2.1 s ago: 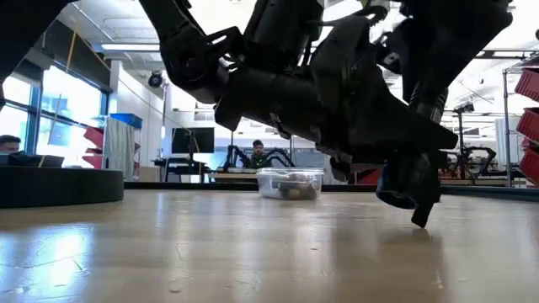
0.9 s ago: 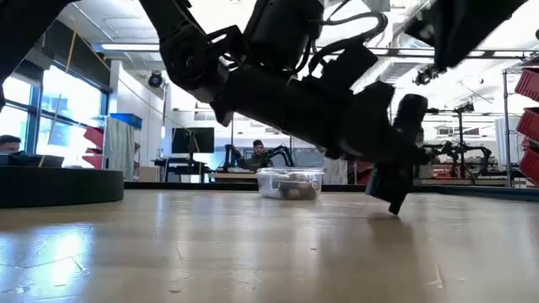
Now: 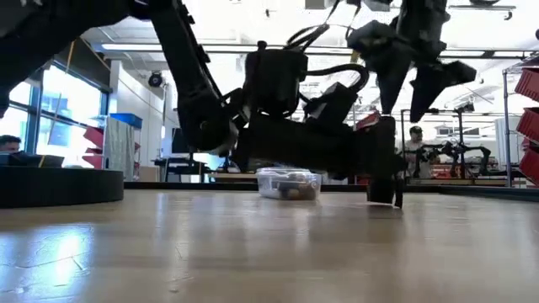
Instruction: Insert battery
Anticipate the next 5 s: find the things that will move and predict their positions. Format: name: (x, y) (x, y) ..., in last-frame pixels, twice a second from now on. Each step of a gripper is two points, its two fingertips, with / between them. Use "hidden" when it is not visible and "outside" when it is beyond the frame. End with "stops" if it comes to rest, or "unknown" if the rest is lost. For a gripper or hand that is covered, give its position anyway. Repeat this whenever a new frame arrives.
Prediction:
black flashlight body: (382, 160) (380, 163) (380, 163) (381, 163) (394, 164) (407, 163) (407, 162) (384, 164) (354, 175) (352, 190) (350, 197)
black tail cap with strap: (397, 174) (394, 174) (394, 174) (394, 174) (402, 144) (418, 108) (446, 135) (456, 176) (440, 187) (436, 195) (435, 199)
left gripper: (405, 164)/(392, 167) (402, 165)/(388, 167) (401, 165)/(388, 167) (400, 165)/(388, 167) (419, 162)/(407, 165) (438, 157)/(425, 162) (438, 157)/(426, 162) (413, 167)/(401, 169) (380, 185)/(368, 183) (373, 200)/(361, 197) (355, 204)/(344, 200)
right gripper: (387, 113)/(414, 120) (375, 123)/(401, 129) (373, 125)/(397, 129) (372, 128)/(392, 129) (390, 132)/(399, 134) (415, 110)/(423, 112) (441, 133)/(449, 136) (442, 173)/(449, 177) (418, 166)/(426, 170) (413, 136)/(419, 139) (412, 113)/(412, 122)

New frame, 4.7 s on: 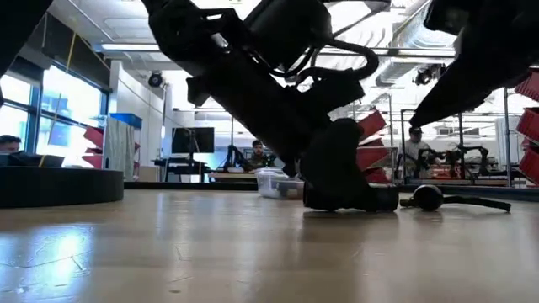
black flashlight body: (350, 197) (350, 197) (350, 197) (348, 197) (299, 174) (265, 168) (232, 165) (232, 179) (232, 192) (240, 194) (243, 194)
left gripper: (371, 207)/(358, 203) (344, 202)/(334, 198) (334, 205)/(324, 201) (338, 208)/(328, 203) (287, 182)/(283, 176) (245, 172)/(251, 164) (209, 163)/(221, 156) (214, 163)/(222, 158) (218, 164)/(222, 160) (221, 166)/(225, 161) (265, 182)/(250, 181)
right gripper: (411, 123)/(416, 125) (412, 105)/(409, 119) (410, 125)/(413, 132) (407, 130)/(411, 135) (409, 131)/(413, 136) (417, 136)/(422, 142) (434, 141)/(440, 148) outside outside outside outside

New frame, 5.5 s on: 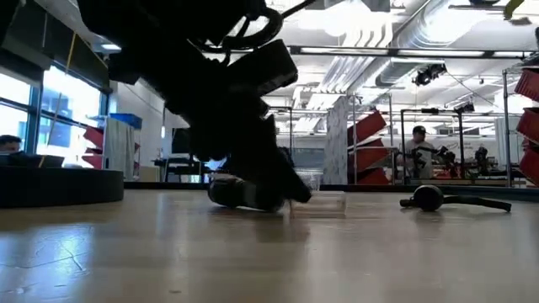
black flashlight body: (245, 194) (243, 194) (259, 197) (268, 201) (274, 201) (279, 198) (259, 196) (233, 193) (207, 190) (209, 190) (222, 191)
translucent white battery holder: (318, 202) (316, 205) (317, 205) (342, 210) (360, 214) (372, 217) stops
round black tray: (49, 187) (49, 187) (49, 187) (49, 187) (49, 187) (49, 187) (53, 187) (57, 187) (62, 187) stops
left gripper: (307, 198)/(275, 200) (285, 202)/(263, 202) (293, 153)/(290, 164) (293, 144)/(285, 151) (287, 165)/(278, 166) (278, 206)/(270, 199) (257, 203)/(245, 196) (233, 190)/(216, 184) (209, 176)/(187, 172) (232, 138)/(209, 140) (269, 189)/(257, 187)

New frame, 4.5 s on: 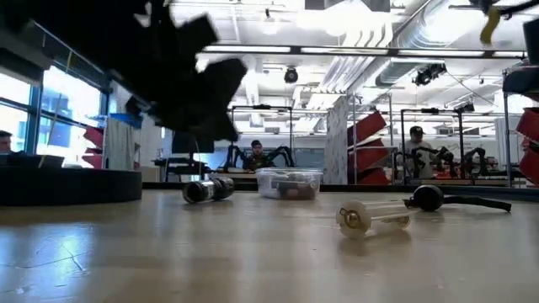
black flashlight body: (209, 190) (222, 191) hidden hidden (305, 194) (318, 195) (335, 197) (339, 197) (353, 197) (367, 197) (384, 197)
translucent white battery holder: (375, 218) (375, 218) (375, 218) (389, 213) (393, 212) stops
silver AAA battery: hidden hidden (487, 104) (438, 163) (414, 181) (387, 181) (356, 180) (381, 170) (402, 159) (408, 177) (398, 177)
left gripper: (232, 138)/(209, 140) (269, 189)/(257, 187) (312, 226)/(300, 220) (338, 219)/(327, 215) (333, 169)/(323, 171) (321, 178)/(312, 179) (310, 204)/(301, 203) (309, 213)/(301, 211) (339, 203)/(330, 203) (344, 200)/(336, 201) (347, 128)/(339, 130)
right gripper: outside outside (494, 108)/(504, 114) (445, 166)/(455, 171) (417, 180)/(428, 185) (388, 179)/(398, 183) (358, 178)/(366, 181) (384, 169)/(392, 173) (404, 161)/(416, 165) (410, 178)/(423, 182) (400, 178)/(412, 183)

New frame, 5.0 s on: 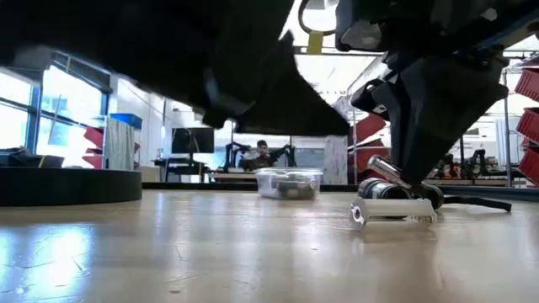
black flashlight body: (384, 197) (410, 198) stops
left gripper: (347, 128)/(339, 130) (375, 127)/(354, 138) (381, 137)/(358, 146) (384, 147)/(362, 154) (385, 157)/(365, 163) (385, 167)/(368, 172) (386, 168)/(368, 173) (386, 169)/(369, 174) (386, 171)/(369, 175) (384, 174)/(369, 177) (383, 176)/(369, 179)

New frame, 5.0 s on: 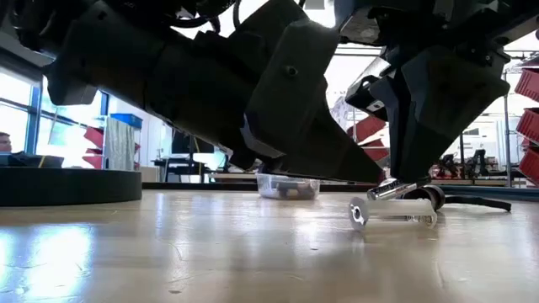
translucent white battery holder: (393, 212) (393, 212) (393, 212) (397, 212) (392, 212) (391, 212) (391, 212) (391, 212) (390, 212) (388, 212) (382, 212)
silver AAA battery: (398, 187) (398, 187) (397, 187) (397, 201) (391, 201) (390, 200) (390, 199) (390, 199) (390, 199) (388, 199) (382, 200)
left gripper: (383, 176)/(369, 179) (320, 164)/(310, 166) (316, 180)/(307, 181) (328, 195)/(318, 197) (329, 194)/(319, 196) (329, 194)/(319, 196) (330, 193)/(320, 194) (334, 195)/(323, 196) (348, 200)/(338, 200) (355, 200)/(345, 201) (356, 200)/(346, 201)
right gripper: (397, 179)/(408, 182) (397, 179)/(408, 182) (396, 179)/(408, 182) (396, 199)/(411, 201) (390, 199)/(404, 201) (387, 199)/(410, 208) (373, 169)/(396, 170) (415, 179)/(434, 181) (402, 181)/(415, 185) (398, 192)/(410, 196) (395, 189)/(406, 193)

